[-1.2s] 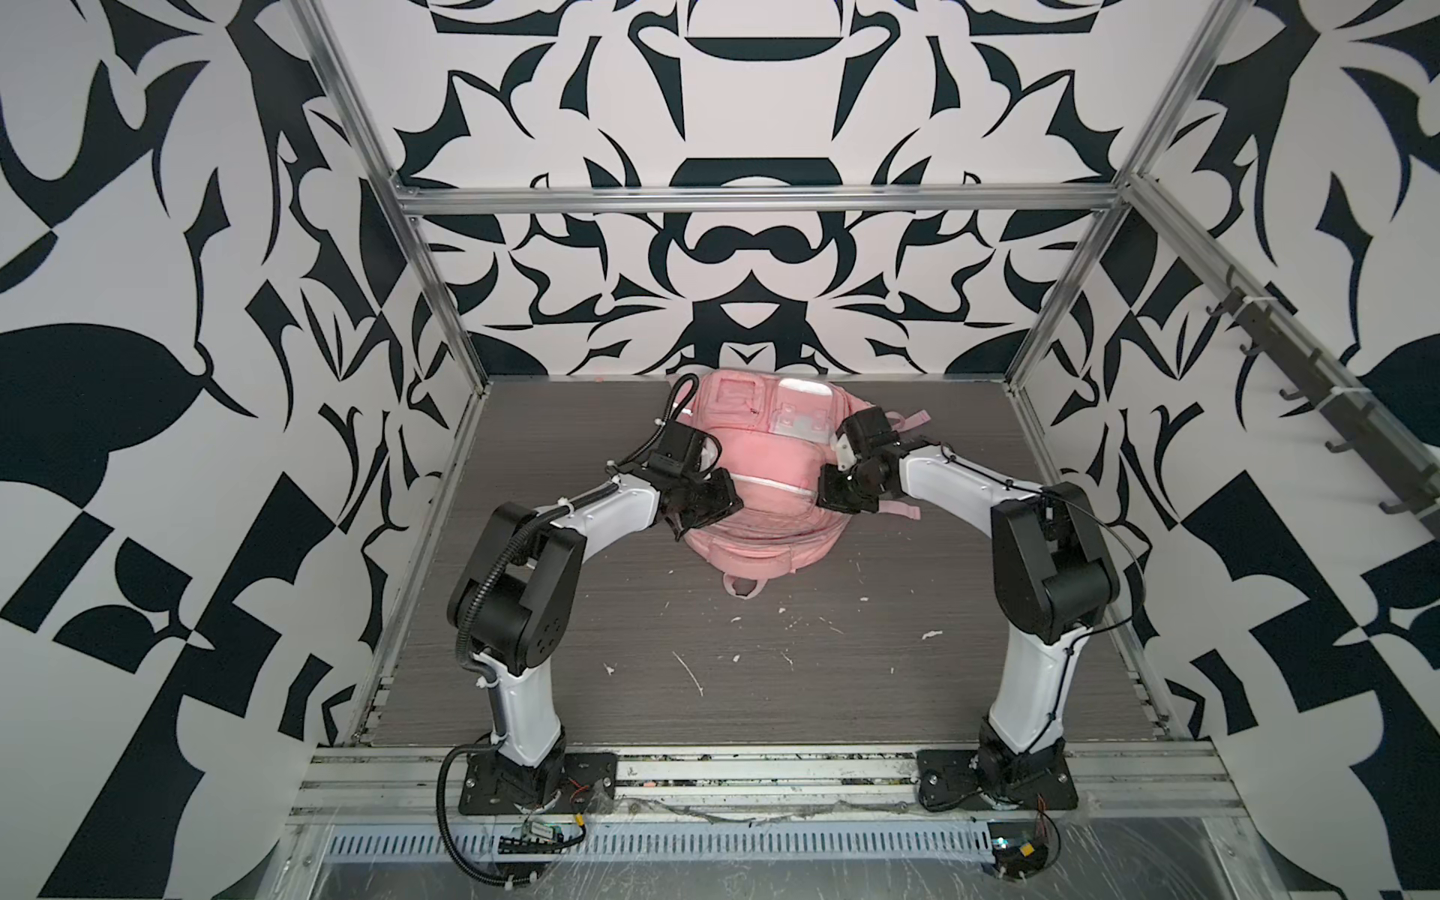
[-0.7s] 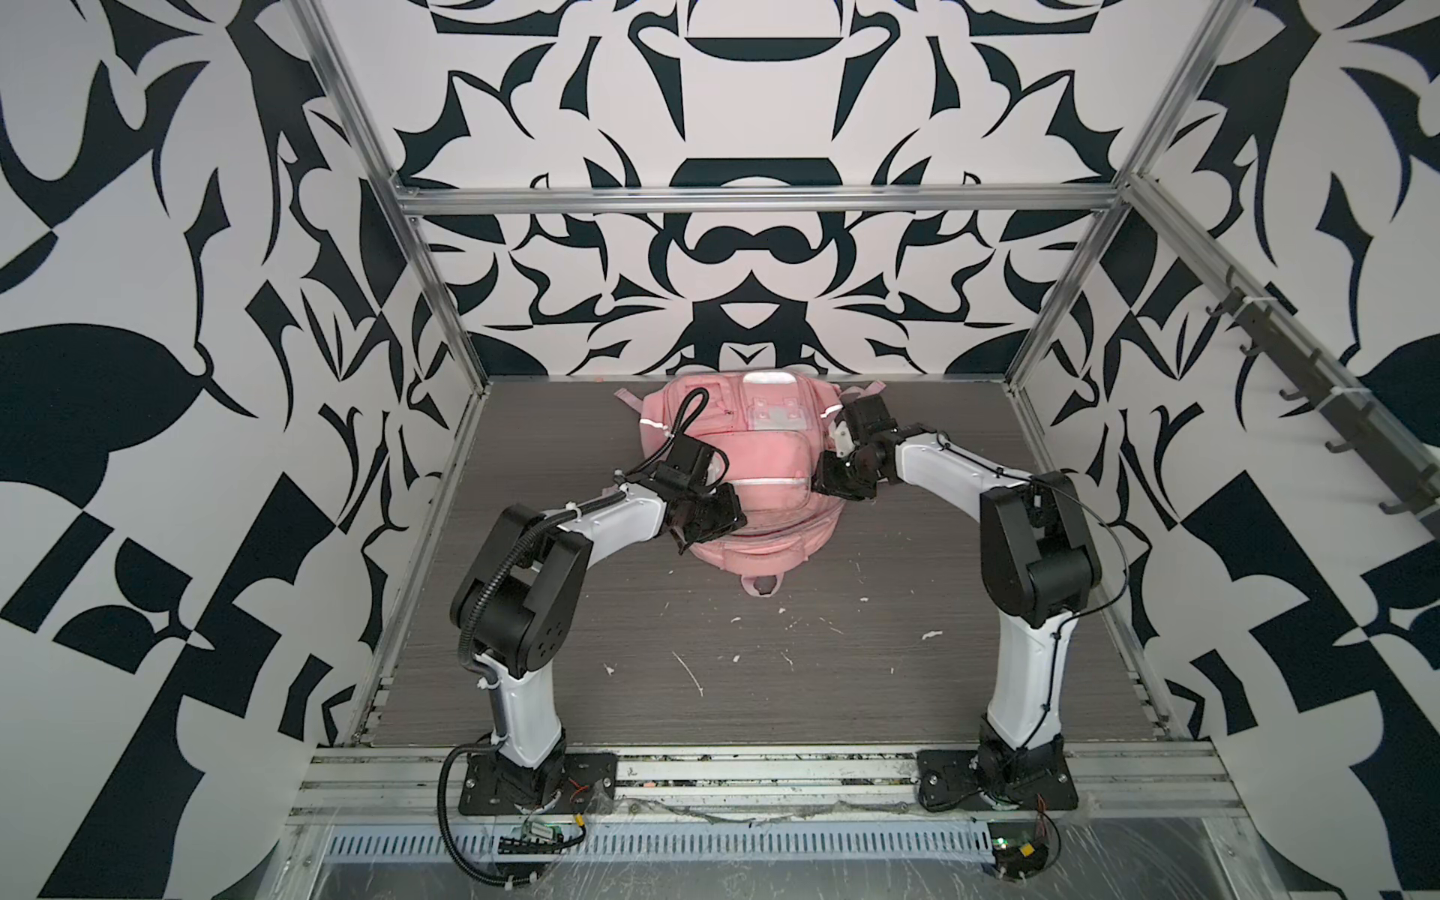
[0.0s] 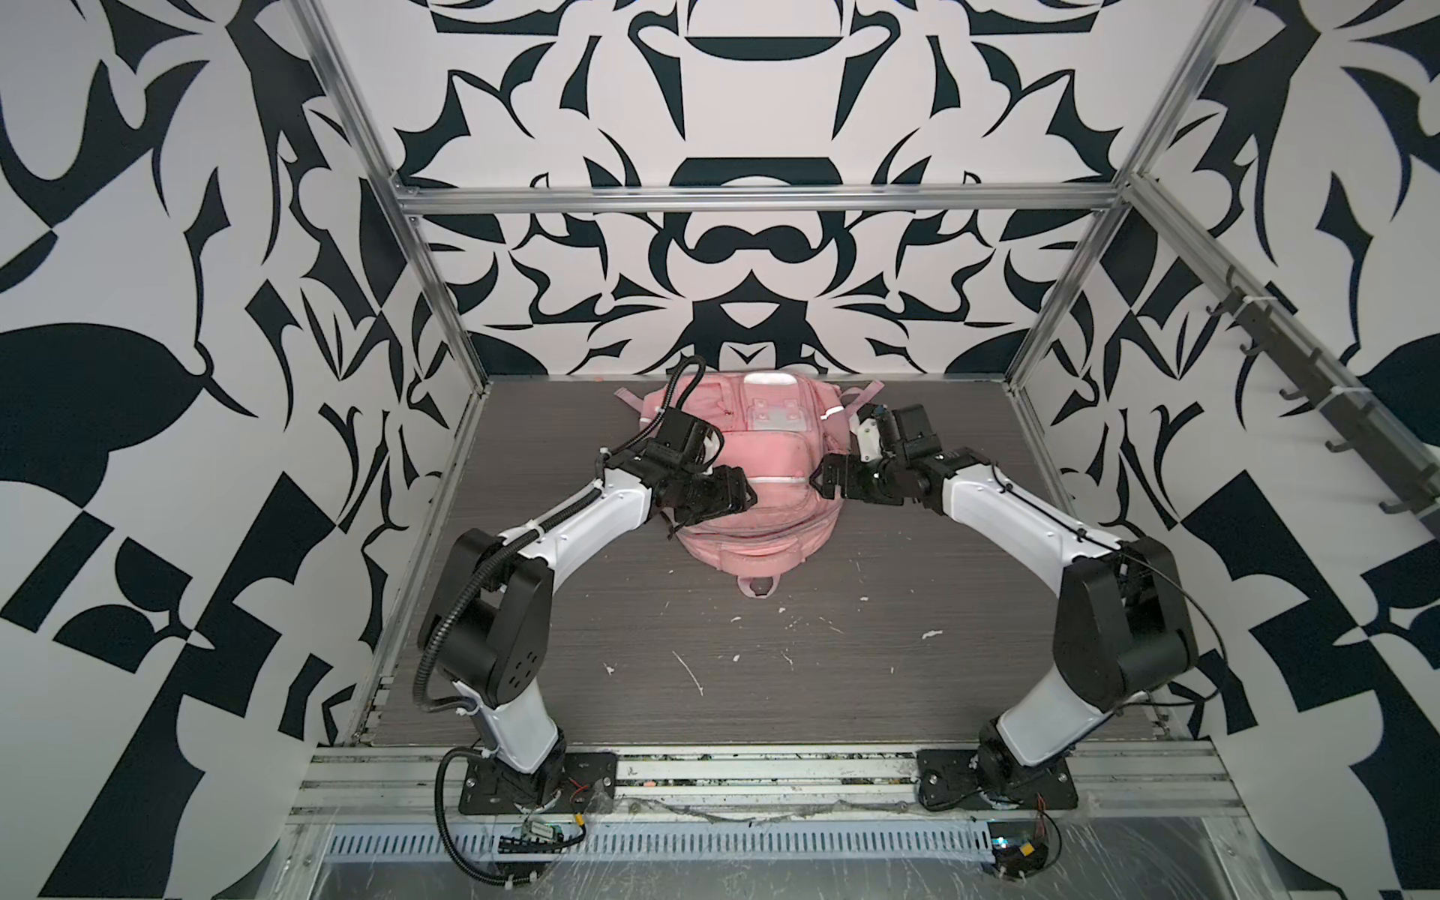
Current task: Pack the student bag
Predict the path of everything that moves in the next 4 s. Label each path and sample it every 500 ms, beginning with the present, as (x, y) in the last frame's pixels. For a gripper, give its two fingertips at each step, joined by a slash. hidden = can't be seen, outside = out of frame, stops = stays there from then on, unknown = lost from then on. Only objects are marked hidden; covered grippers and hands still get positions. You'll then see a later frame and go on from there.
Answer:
robot's left gripper: (721, 509)/(754, 500) (664, 501)/(713, 487) (609, 504)/(662, 493) (576, 513)/(634, 511) (549, 519)/(608, 517) (538, 516)/(593, 511) (554, 510)/(606, 509) stops
robot's right gripper: (813, 481)/(858, 486) (844, 486)/(893, 493) (878, 505)/(930, 514) (879, 509)/(930, 514) (884, 514)/(937, 514) (891, 515)/(946, 514) (913, 514)/(973, 515) stops

